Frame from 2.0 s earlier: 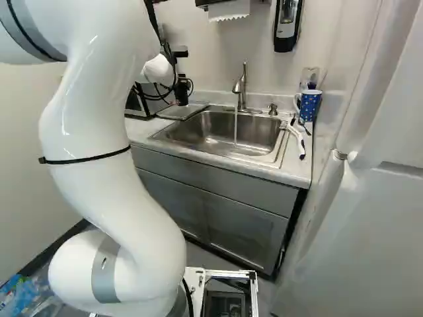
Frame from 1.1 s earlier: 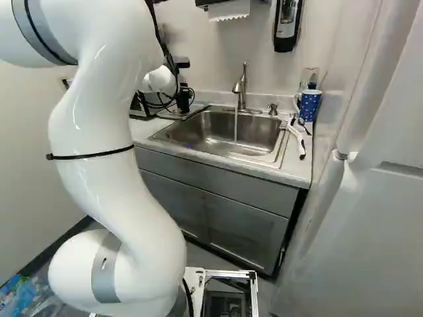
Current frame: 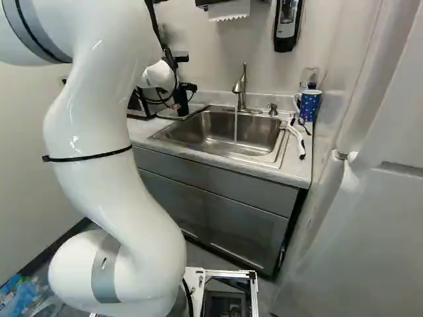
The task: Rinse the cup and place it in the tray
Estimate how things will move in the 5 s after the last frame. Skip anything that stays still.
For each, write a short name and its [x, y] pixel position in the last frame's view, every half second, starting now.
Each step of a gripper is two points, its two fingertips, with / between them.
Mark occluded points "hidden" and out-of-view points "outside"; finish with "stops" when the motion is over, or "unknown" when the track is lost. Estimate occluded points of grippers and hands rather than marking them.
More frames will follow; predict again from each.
black robot gripper: [167, 85]/[196, 89] [168, 79]/[197, 81] [170, 72]/[199, 74] [174, 67]/[203, 70] [183, 66]/[212, 69] [191, 65]/[221, 68] [200, 59]/[230, 62] [207, 52]/[236, 54] [211, 50]/[240, 53] [215, 50]/[244, 53] [219, 50]/[248, 53]

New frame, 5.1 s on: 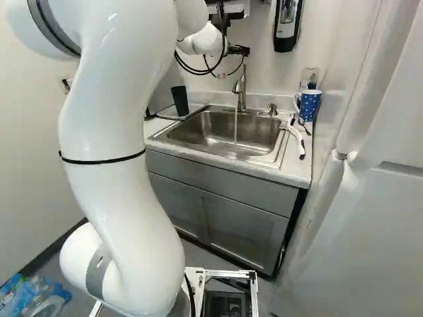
black robot gripper: [220, 50]/[249, 53] [221, 50]/[249, 53] [221, 51]/[249, 54] [221, 53]/[249, 56] [221, 55]/[249, 58] [221, 55]/[248, 58] [220, 57]/[247, 60] [218, 60]/[246, 64] [216, 63]/[244, 67] [214, 64]/[242, 69] [210, 67]/[239, 71]

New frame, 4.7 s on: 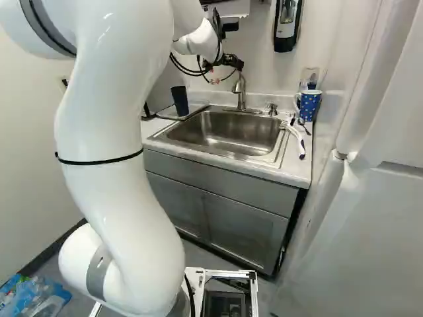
black robot gripper: [213, 65]/[242, 69] [208, 68]/[238, 72] [203, 71]/[234, 74] [199, 77]/[231, 80] [197, 83]/[231, 89] [199, 87]/[234, 94] [201, 91]/[237, 99] [202, 93]/[239, 102] stops

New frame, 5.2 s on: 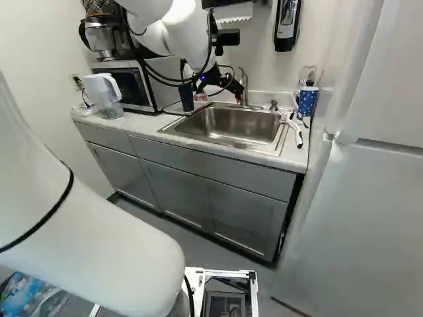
dark blue plastic cup: [186, 97] [191, 95] [196, 92] [201, 90] [204, 89] stops
metal faucet handle: [243, 72] [245, 70] [247, 70] [249, 69] stops
black robot gripper: [202, 93]/[239, 102] [202, 93]/[239, 102] [202, 93]/[239, 102] [202, 93]/[239, 102] [202, 94]/[238, 102] [202, 96]/[238, 104] [201, 98]/[237, 105] [200, 103]/[235, 109] [197, 112]/[231, 117] [191, 123]/[226, 128] [186, 133]/[220, 138]

